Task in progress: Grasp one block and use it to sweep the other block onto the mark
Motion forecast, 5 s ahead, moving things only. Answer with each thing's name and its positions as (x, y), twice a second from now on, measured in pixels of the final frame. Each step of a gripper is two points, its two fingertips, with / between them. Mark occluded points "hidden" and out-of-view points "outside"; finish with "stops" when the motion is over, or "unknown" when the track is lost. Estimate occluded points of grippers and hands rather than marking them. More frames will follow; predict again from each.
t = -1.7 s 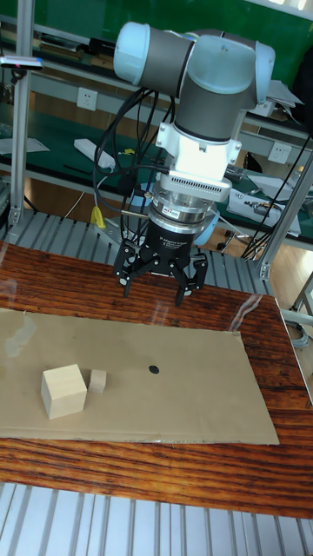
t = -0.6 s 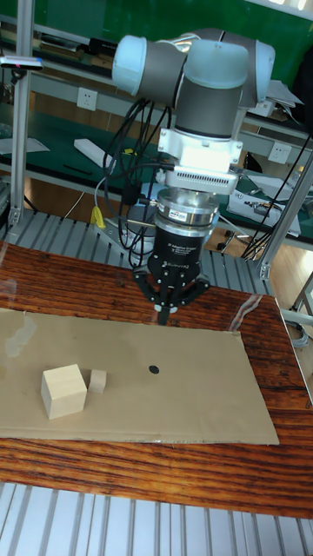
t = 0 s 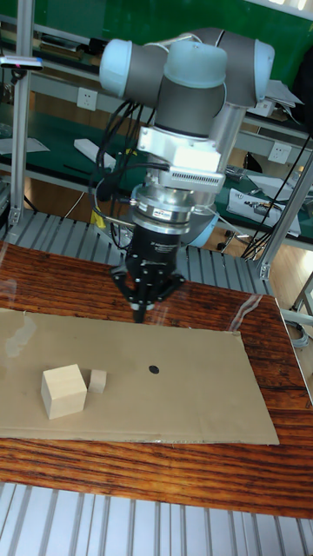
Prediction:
black two-finger gripper: (137, 322)/(140, 322) (110, 320)/(114, 320) (99, 319)/(103, 320) (100, 319)/(104, 320) (108, 314)/(112, 315) (86, 324)/(89, 325) (75, 338)/(78, 339) (64, 352)/(67, 352) (65, 351)/(74, 351) (65, 348)/(84, 347) (60, 348)/(93, 345)

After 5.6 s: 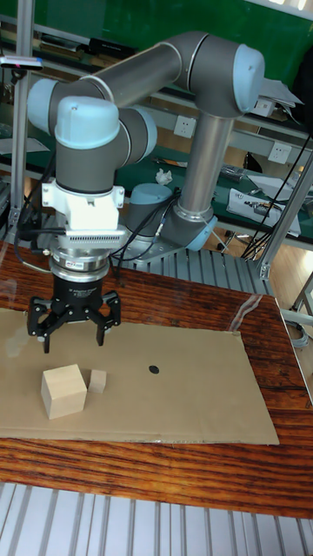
large wooden block: (64, 391) (64, 391) (64, 391) (64, 391) (64, 391) (64, 391) (64, 391) (65, 391) (65, 391) (67, 389) (73, 385)
black two-finger gripper: (47, 352)/(100, 344) (38, 362)/(90, 352) (34, 375)/(87, 363) (34, 384)/(87, 371) (37, 390)/(89, 376) (40, 393)/(91, 379) (44, 394)/(88, 383) (47, 395)/(86, 385) (47, 395)/(86, 385) (48, 393)/(88, 384) (54, 388)/(93, 379)

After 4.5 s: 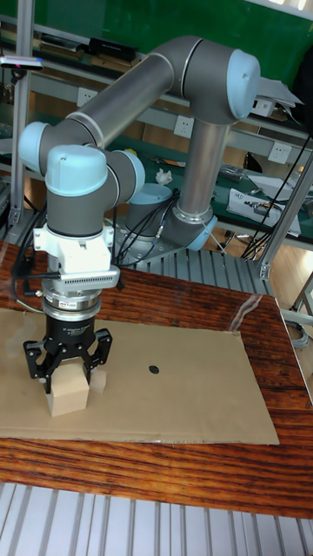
large wooden block: (67, 389) (73, 385) (77, 385) (80, 387) (80, 390) (82, 392) (83, 393) (83, 392) (86, 388) (90, 385) (99, 383)
small wooden block: (97, 381) (97, 381) (100, 381) (101, 380) (102, 380) (102, 379) (103, 379) (103, 379) (107, 378) (111, 377) (118, 377)
black two-finger gripper: (48, 393)/(88, 384) (54, 388)/(93, 379) (58, 388)/(97, 379) (61, 390)/(99, 381) (61, 393)/(100, 385) (63, 396)/(102, 387) (64, 397)/(105, 388) (64, 396)/(103, 387) (68, 393)/(107, 384) (72, 389)/(111, 380) (81, 388)/(119, 379)

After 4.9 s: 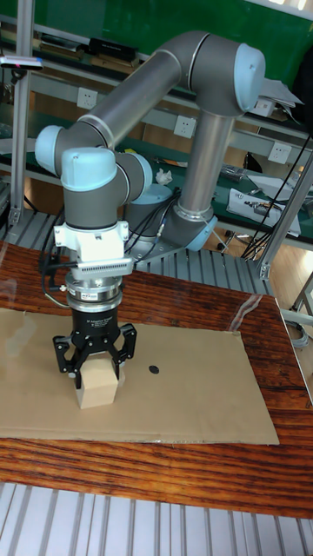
large wooden block: (97, 384) (107, 382) (118, 380) (125, 379) (132, 377) (137, 375) (136, 375) (127, 377) (113, 380) (102, 383) (102, 383)
small wooden block: (116, 377) (126, 376) (136, 375) (143, 374) (150, 374) (156, 373) stops
black two-finger gripper: (79, 388)/(117, 380) (89, 387)/(127, 379) (100, 386)/(137, 378) (107, 384)/(144, 377) (114, 381)/(151, 375) (121, 379)/(157, 373) (119, 378)/(156, 372) (109, 381)/(146, 374) (92, 382)/(132, 373) (74, 380)/(121, 369) (85, 377)/(105, 372)

